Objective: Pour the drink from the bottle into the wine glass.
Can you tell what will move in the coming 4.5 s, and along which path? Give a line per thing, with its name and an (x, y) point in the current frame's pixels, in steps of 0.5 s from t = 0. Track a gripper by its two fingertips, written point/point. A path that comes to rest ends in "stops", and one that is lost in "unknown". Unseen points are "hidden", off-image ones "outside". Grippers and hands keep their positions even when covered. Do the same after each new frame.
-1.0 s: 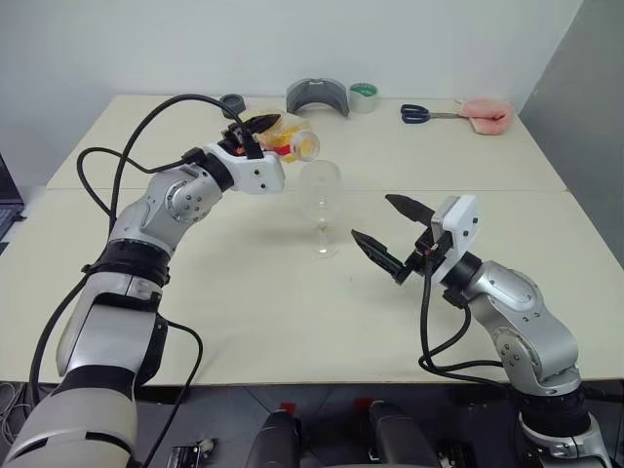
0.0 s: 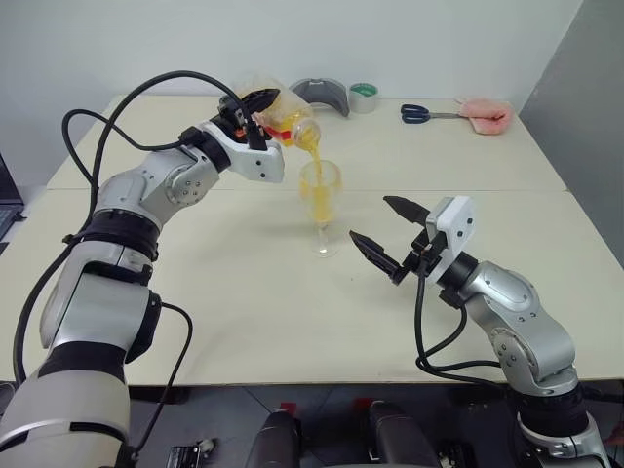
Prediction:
clear plastic bottle of orange drink: (274, 109) (276, 101) (275, 98) (275, 99) (277, 99) (272, 106) (235, 131) (207, 172) (195, 199) (193, 203)
left gripper: (280, 91)/(263, 127) (280, 80)/(262, 118) (279, 76)/(261, 114) (279, 78)/(262, 116) (281, 77)/(264, 116) (277, 88)/(256, 121) (247, 131)/(211, 138) (222, 176)/(180, 174) (219, 202)/(174, 202) (221, 211)/(176, 210)
right gripper: (349, 231)/(383, 197) (341, 234)/(377, 200) (339, 235)/(375, 201) (339, 236)/(375, 201) (337, 238)/(372, 204) (335, 242)/(369, 206) (330, 251)/(359, 211) (314, 255)/(339, 211) (301, 251)/(326, 207) (298, 248)/(325, 204)

